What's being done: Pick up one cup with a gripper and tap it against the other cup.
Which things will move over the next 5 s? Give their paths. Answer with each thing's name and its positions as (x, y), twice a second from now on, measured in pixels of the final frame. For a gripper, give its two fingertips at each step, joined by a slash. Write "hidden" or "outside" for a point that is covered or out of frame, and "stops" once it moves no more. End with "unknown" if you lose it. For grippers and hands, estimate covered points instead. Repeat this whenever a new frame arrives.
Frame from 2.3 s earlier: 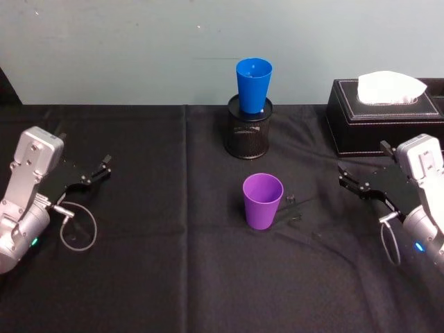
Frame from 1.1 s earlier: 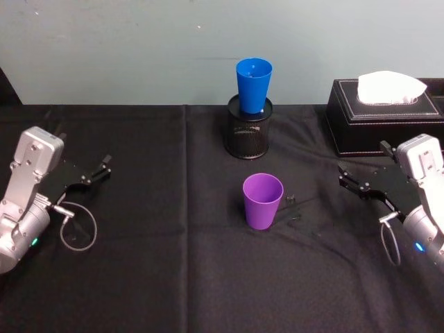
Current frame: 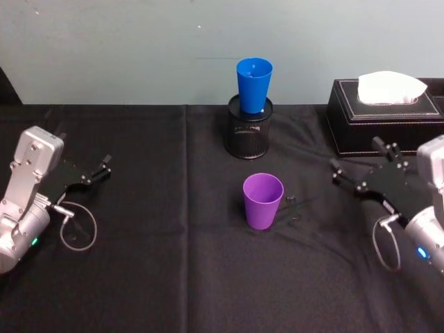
purple plastic cup: (263, 200) (263, 200) (263, 200) (263, 200) (263, 199) (263, 199) (262, 199) (262, 199) (261, 198) (263, 191) (265, 182)
right gripper: (332, 161)/(375, 139) (307, 203)/(346, 177) (285, 221)/(317, 192) (272, 220)/(301, 190) (263, 215)/(291, 185) (254, 211)/(281, 180) (249, 207)/(276, 178) (247, 205)/(272, 178) (245, 202)/(269, 178) (246, 194)/(271, 170) (249, 185)/(273, 160)

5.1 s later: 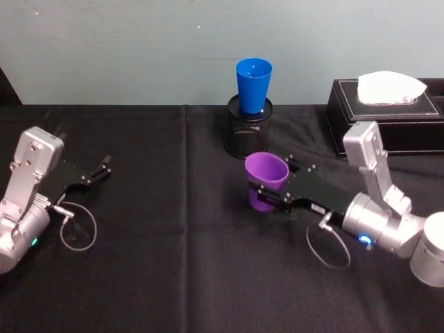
purple plastic cup: (266, 180) (270, 157) (267, 153) stops
right gripper: (249, 183)/(274, 158) (253, 160)/(278, 135) (249, 156)/(275, 130) stops

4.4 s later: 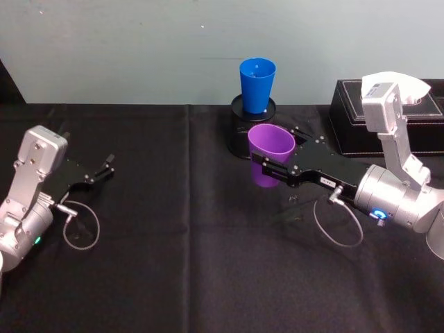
purple plastic cup: (270, 153) (270, 153) (270, 153) (269, 144) (267, 136) (264, 127) (261, 118) (259, 110) (259, 105) (259, 100) (259, 96)
right gripper: (253, 157)/(278, 130) (253, 157)/(278, 130) (253, 157)/(278, 130) (251, 147)/(277, 122) (249, 137)/(276, 113) (246, 127)/(273, 105) (243, 117)/(270, 96) (240, 108)/(268, 88) (241, 103)/(268, 83) (242, 98)/(268, 79) (242, 94)/(268, 75)

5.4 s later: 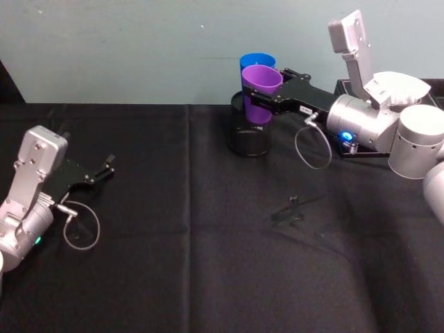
purple plastic cup: (262, 92) (262, 92) (262, 92) (262, 92) (262, 92) (262, 92) (261, 93) (260, 102) (257, 124) (257, 157) (253, 189)
right gripper: (244, 90)/(271, 71) (244, 90)/(271, 71) (244, 90)/(271, 71) (244, 90)/(271, 71) (244, 90)/(271, 71) (244, 90)/(271, 71) (244, 91)/(270, 72) (242, 101)/(269, 80) (237, 124)/(266, 101) (239, 160)/(265, 135) (236, 194)/(260, 167)

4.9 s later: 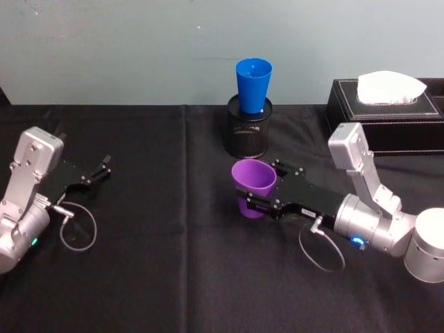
purple plastic cup: (253, 187) (253, 198) (254, 200) stops
right gripper: (237, 191)/(260, 164) (235, 203)/(259, 176) (236, 205)/(261, 175) (237, 202)/(264, 169) (247, 191)/(276, 161) (272, 178)/(306, 153) (297, 164)/(336, 145) (311, 156)/(354, 141) stops

